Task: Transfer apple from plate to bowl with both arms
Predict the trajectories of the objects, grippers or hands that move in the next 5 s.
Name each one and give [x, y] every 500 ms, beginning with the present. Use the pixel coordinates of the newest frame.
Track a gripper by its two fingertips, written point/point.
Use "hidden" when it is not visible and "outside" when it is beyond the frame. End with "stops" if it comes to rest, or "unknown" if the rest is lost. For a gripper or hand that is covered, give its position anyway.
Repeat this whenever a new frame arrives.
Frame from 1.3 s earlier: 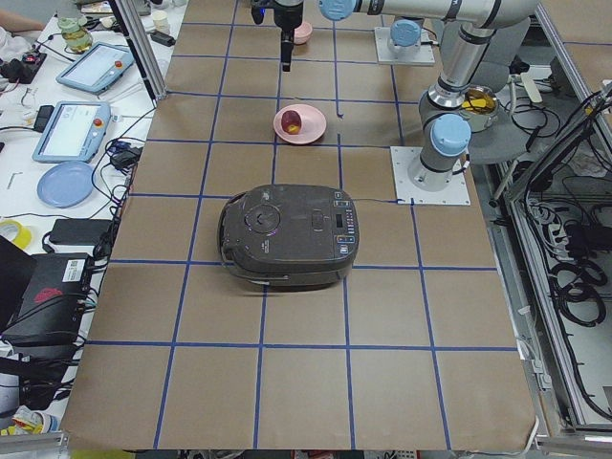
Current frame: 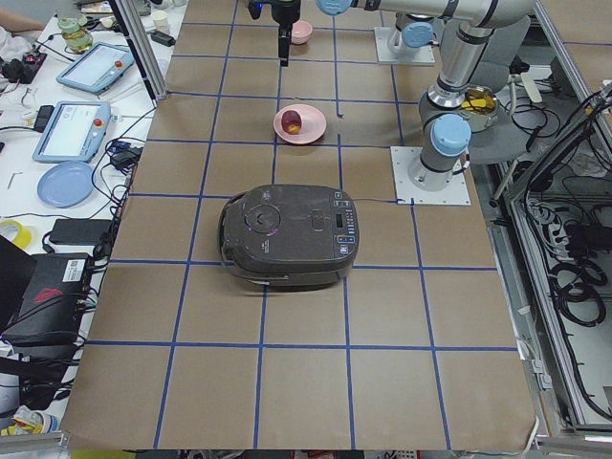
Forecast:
red-yellow apple: [291, 121] [291, 121] [291, 121] [291, 121] [291, 121] [291, 121] [291, 121] [291, 121] [291, 121] [289, 118] [285, 109]
small pink bowl: [298, 32] [298, 32] [298, 32] [298, 32] hidden hidden hidden [298, 32] [298, 32] [299, 39] [300, 56]
left gripper: [284, 66]/[284, 61] [283, 68]/[283, 62] [283, 69]/[283, 63] [282, 68]/[282, 62] [281, 84]/[281, 76] [281, 108]/[281, 98] [284, 122]/[284, 110] [287, 128]/[287, 116] [288, 128]/[289, 116] [287, 125]/[288, 113] [282, 115]/[284, 104]
right gripper: outside outside outside outside outside outside outside [298, 28]/[298, 23] [298, 29]/[298, 25] [299, 36]/[299, 32] [300, 52]/[300, 48]

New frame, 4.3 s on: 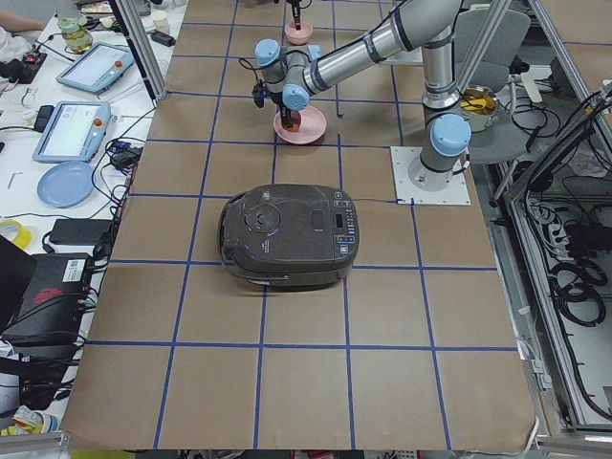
red-yellow apple: [291, 121] [286, 112] [282, 103] [286, 89] [292, 73] [297, 63] [299, 66] stops
small pink bowl: [298, 32] [299, 50] [300, 67] stops
left gripper: [289, 128]/[290, 117] [284, 119]/[285, 108] [279, 109]/[281, 99] [284, 95]/[285, 85] [290, 79]/[292, 70] [296, 69]/[297, 59] [298, 71]/[299, 62] [292, 73]/[293, 64] [284, 75]/[285, 65] [281, 71]/[282, 62] [282, 63]/[283, 55]
right gripper: [298, 30]/[298, 26] [299, 46]/[299, 42] [300, 62]/[300, 58] outside outside outside outside outside outside outside outside

